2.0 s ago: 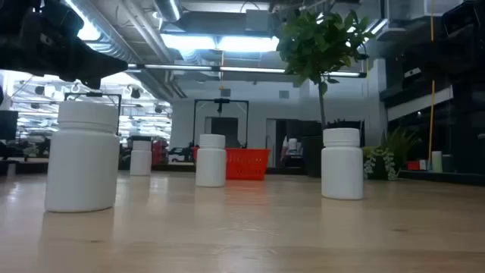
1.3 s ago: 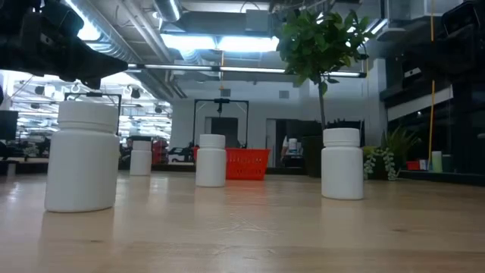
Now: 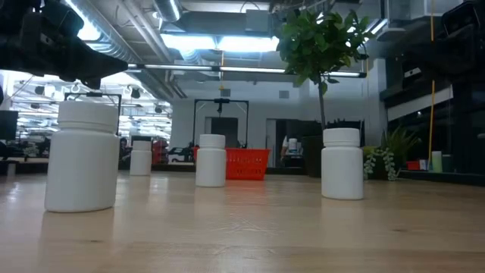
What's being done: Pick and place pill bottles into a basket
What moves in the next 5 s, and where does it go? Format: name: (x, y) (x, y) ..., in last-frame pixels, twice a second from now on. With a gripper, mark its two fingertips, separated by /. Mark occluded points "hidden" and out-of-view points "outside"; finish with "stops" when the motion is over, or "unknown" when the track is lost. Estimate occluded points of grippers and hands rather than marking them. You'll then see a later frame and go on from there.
robot's left gripper: (126, 67)/(126, 67) (126, 67)/(126, 67) (126, 67)/(126, 67) (126, 67)/(126, 67) (126, 67)/(126, 67) (132, 72)/(132, 72) (131, 72)/(131, 72) (144, 76)/(144, 76) (142, 97)/(145, 98) (127, 124)/(134, 126) (126, 136)/(137, 135)
robot's right gripper: (409, 60)/(408, 61) (409, 60)/(408, 61) (409, 60)/(408, 61) (407, 61)/(406, 61) (402, 64)/(401, 64) (383, 58)/(383, 58) (378, 64)/(378, 64) (364, 68)/(364, 69) (352, 85)/(351, 88) (352, 85)/(351, 89) (351, 78)/(350, 83)

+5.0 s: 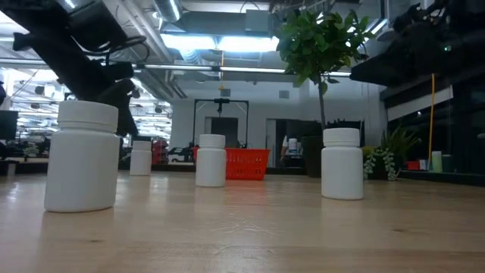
robot's left gripper: (126, 136)/(137, 135) (138, 127)/(150, 125) (141, 139)/(152, 140) (136, 144)/(147, 145) (138, 144)/(148, 145) (137, 143)/(147, 145) (137, 144)/(148, 145) (137, 152)/(145, 155) (140, 146)/(149, 147) (143, 147)/(150, 148) (144, 148)/(150, 148)

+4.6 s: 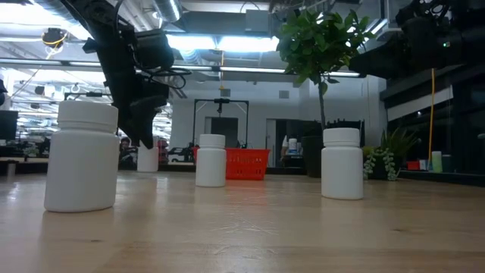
white pill bottle: (148, 154) (149, 154) (153, 150) (174, 128) (191, 118) (203, 127) (214, 135) (220, 140) hidden hidden hidden
robot's left gripper: (143, 147)/(150, 148) (144, 148)/(150, 148) (151, 147)/(157, 145) (167, 133)/(171, 132) (191, 98)/(195, 96) (210, 115)/(213, 113) (217, 129)/(221, 128) (212, 136)/(216, 137) (211, 145)/(215, 146) stops

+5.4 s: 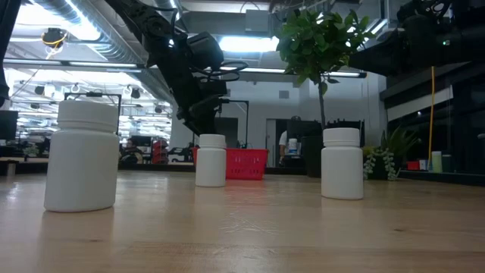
robot's left gripper: (211, 143)/(216, 144) (213, 140)/(217, 142) (209, 95)/(211, 96) (183, 78)/(183, 78) (170, 79)/(170, 78) (169, 82)/(169, 82) (168, 87)/(168, 87) stops
robot's right gripper: (349, 66)/(348, 70) (349, 66)/(348, 70) (349, 68)/(348, 71) (352, 77)/(349, 82) (356, 90)/(352, 101) (359, 141)/(359, 139) (350, 151)/(353, 151) (334, 160)/(338, 159) (333, 162)/(337, 161) (329, 156)/(331, 155) (306, 96)/(304, 100)

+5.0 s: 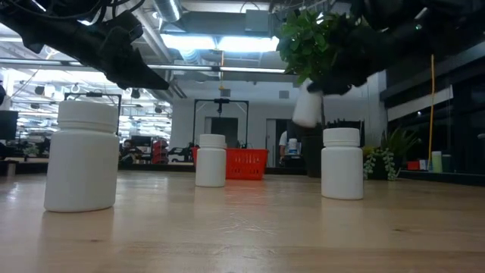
white pill bottle: (308, 102) (286, 93) (254, 111) (242, 125) (242, 136) (240, 142) (239, 147) (237, 152) (237, 155) (237, 158) (237, 160)
robot's right gripper: (306, 96)/(304, 100) (284, 92)/(282, 95) (247, 106)/(246, 108) (240, 124)/(240, 124) (239, 137)/(240, 137) (236, 139)/(237, 138) (235, 149)/(235, 147) stops

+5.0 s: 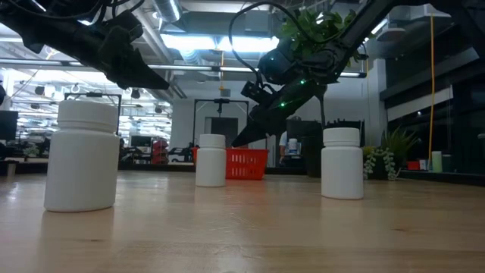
robot's left gripper: (169, 87)/(169, 87) (169, 87)/(169, 87) (169, 86)/(169, 86) (174, 71)/(174, 71) (177, 63)/(177, 63) (177, 61)/(177, 61) (177, 62)/(177, 62) (172, 76)/(172, 75) stops
robot's right gripper: (234, 151)/(235, 148) (222, 133)/(225, 131) (231, 126)/(231, 125) (234, 120)/(234, 120) (297, 106)/(296, 106) (342, 105)/(342, 105) (349, 78)/(345, 83) (356, 88)/(340, 104) (350, 150)/(337, 152) (345, 160)/(333, 160) (333, 164)/(323, 163)

